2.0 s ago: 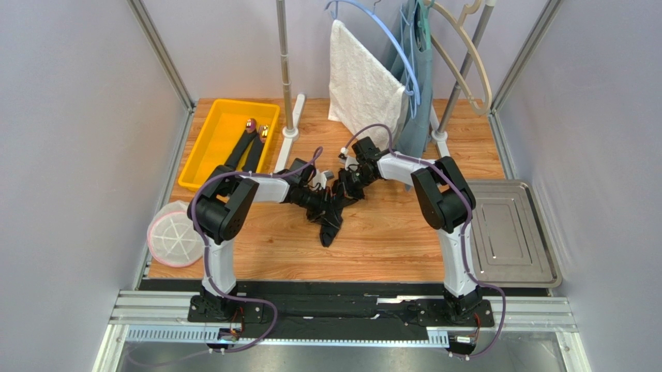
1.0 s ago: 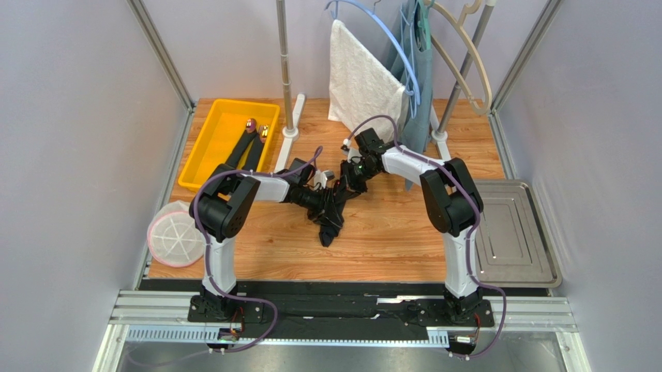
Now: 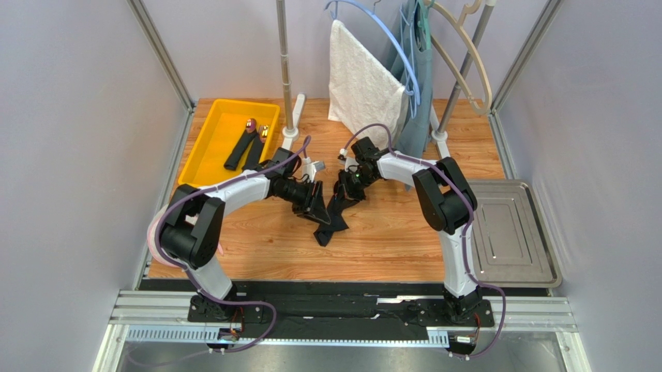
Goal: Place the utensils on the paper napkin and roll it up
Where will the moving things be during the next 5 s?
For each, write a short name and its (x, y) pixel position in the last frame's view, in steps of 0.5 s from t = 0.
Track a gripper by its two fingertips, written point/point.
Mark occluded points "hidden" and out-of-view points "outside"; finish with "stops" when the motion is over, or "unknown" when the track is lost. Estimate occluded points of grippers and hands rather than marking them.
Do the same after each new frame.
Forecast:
robot's left gripper: (324, 222)/(330, 221) (311, 224)/(319, 228) (319, 226)/(326, 234) (319, 229)/(324, 236) (313, 223)/(323, 235) (312, 226)/(322, 235) (318, 236)/(319, 236) (316, 228)/(327, 245) (310, 213)/(316, 215) (330, 228)/(330, 228) (330, 237)/(330, 237)

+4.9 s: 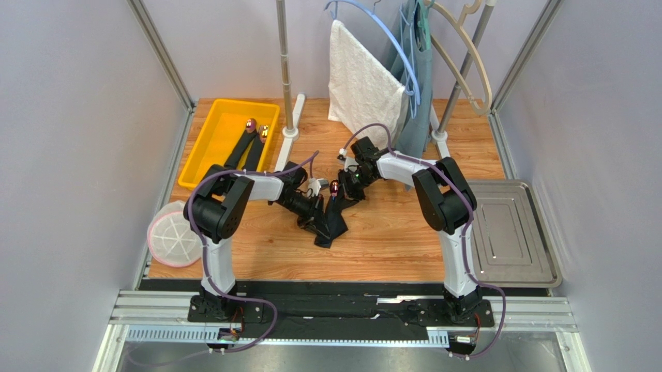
robot's right gripper: (335, 211)/(335, 211) (340, 207)/(341, 208) (337, 223)/(337, 223) (338, 224)/(338, 224) (337, 223)/(337, 223) (336, 222)/(336, 222) (337, 220)/(338, 220) (340, 198)/(351, 201) (333, 202)/(345, 204) (332, 208)/(342, 210) (336, 209)/(336, 209)

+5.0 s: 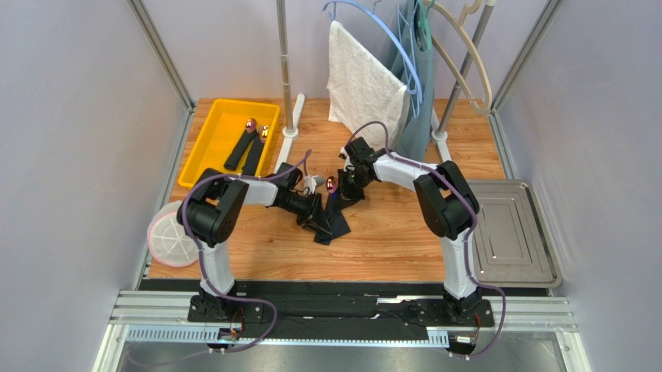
black napkin roll with iridescent utensils: (334, 212) (335, 209) (336, 203) (332, 181) (326, 197) (322, 215) (321, 225) (320, 230) (320, 230) (318, 225) (313, 209)
robot's left gripper: (329, 233)/(332, 231) (304, 199)/(316, 199) (279, 167)/(298, 172) (272, 163)/(285, 171) (283, 180)/(290, 203) (304, 195)/(303, 223) (311, 203)/(307, 228) (312, 207)/(308, 227) (309, 218)/(308, 219) (307, 214)/(307, 214) (303, 191)/(303, 191)
robot's right gripper: (336, 209)/(336, 209) (337, 205)/(337, 205) (337, 199)/(337, 199) (330, 174)/(330, 174) (321, 187)/(321, 187) (315, 209)/(315, 209) (313, 220)/(313, 220) (312, 225)/(312, 225) (312, 224)/(312, 224) (314, 233)/(318, 193) (336, 214)/(337, 208)

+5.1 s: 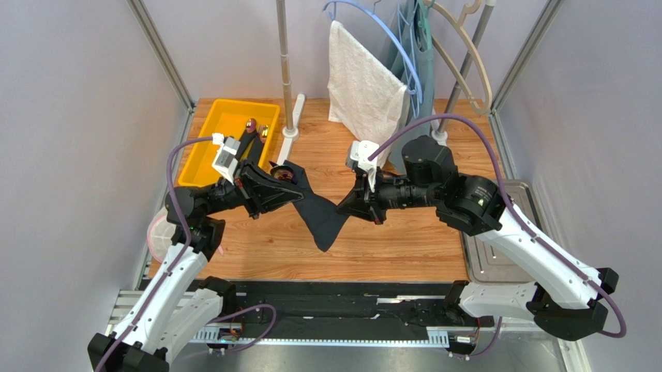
black napkin roll with iridescent utensils: (312, 207) (307, 202) (313, 182) (311, 168) (308, 166) (308, 167) (309, 171) (311, 170) (307, 145) (304, 138) (300, 138)
robot's left gripper: (303, 191)/(303, 191) (302, 189)/(302, 189) (303, 166)/(303, 166) (300, 153)/(300, 153) (298, 153)/(298, 153) (301, 153)/(301, 153) (301, 155)/(301, 155) (302, 156)/(302, 156) (289, 149)/(295, 151) (298, 143)/(300, 143) (299, 143)/(299, 144)
robot's right gripper: (337, 209)/(337, 209) (322, 198)/(322, 198) (338, 182)/(348, 167) (331, 175)/(346, 158) (308, 183)/(324, 167) (304, 189)/(313, 176) (306, 188)/(311, 180) (308, 190)/(309, 187) (306, 165)/(308, 163) (301, 158)/(302, 157) (298, 157)/(300, 156)

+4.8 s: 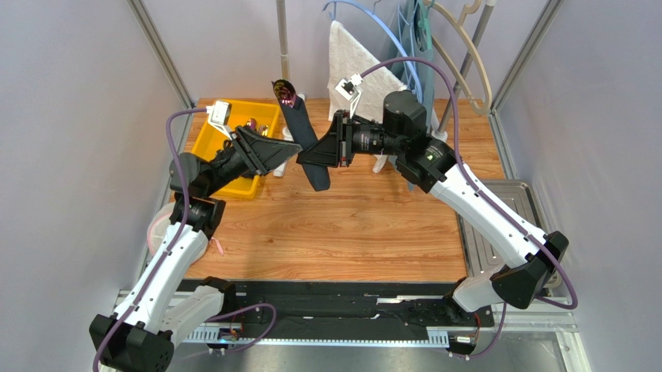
black napkin roll with iridescent utensils: (303, 136) (297, 140) (295, 145) (299, 150) (302, 149) (302, 143) (300, 136) (282, 145) (252, 141) (233, 141) (225, 141)
robot's left gripper: (299, 143)/(300, 145) (300, 142)/(300, 141) (302, 142)/(302, 142) (305, 150)/(305, 150) (306, 151)/(306, 153) (304, 153)/(305, 153) (306, 148)/(306, 148) (287, 154)/(287, 154) (245, 149)/(245, 149) (234, 151)/(234, 151) (227, 152)/(227, 152)
robot's right gripper: (300, 157)/(302, 156) (294, 160)/(296, 159) (292, 163)/(293, 162) (297, 180)/(301, 175) (301, 178)/(301, 178) (298, 169)/(298, 168) (295, 165)/(296, 165) (297, 171)/(310, 161) (314, 169)/(330, 159) (317, 171)/(333, 161) (317, 173)/(333, 164)

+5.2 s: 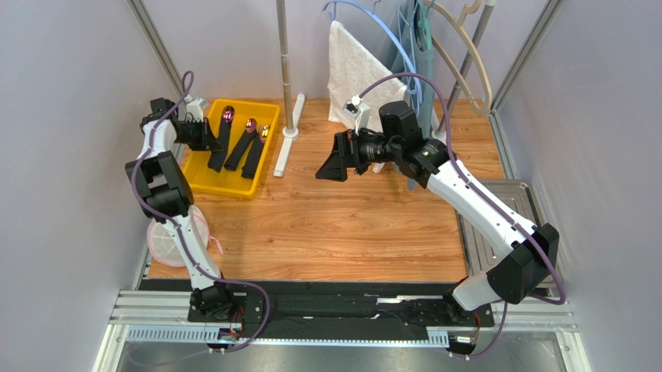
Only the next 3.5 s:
black napkin roll with iridescent utensils: (221, 139) (221, 146) (231, 147) (229, 144) (232, 151) (231, 153) stops
robot's left gripper: (221, 148)/(221, 148) (222, 154)/(222, 154) (234, 156)/(234, 156) (232, 154)/(232, 154) (232, 158)/(232, 158) (225, 158)/(233, 155) (208, 144)/(223, 141) (218, 122)/(244, 129)
robot's right gripper: (317, 175)/(333, 165) (318, 174)/(334, 165) (318, 173)/(335, 165) (318, 173)/(335, 166) (318, 173)/(335, 167) (318, 174)/(335, 167) (322, 175)/(339, 167) (351, 177)/(371, 161)

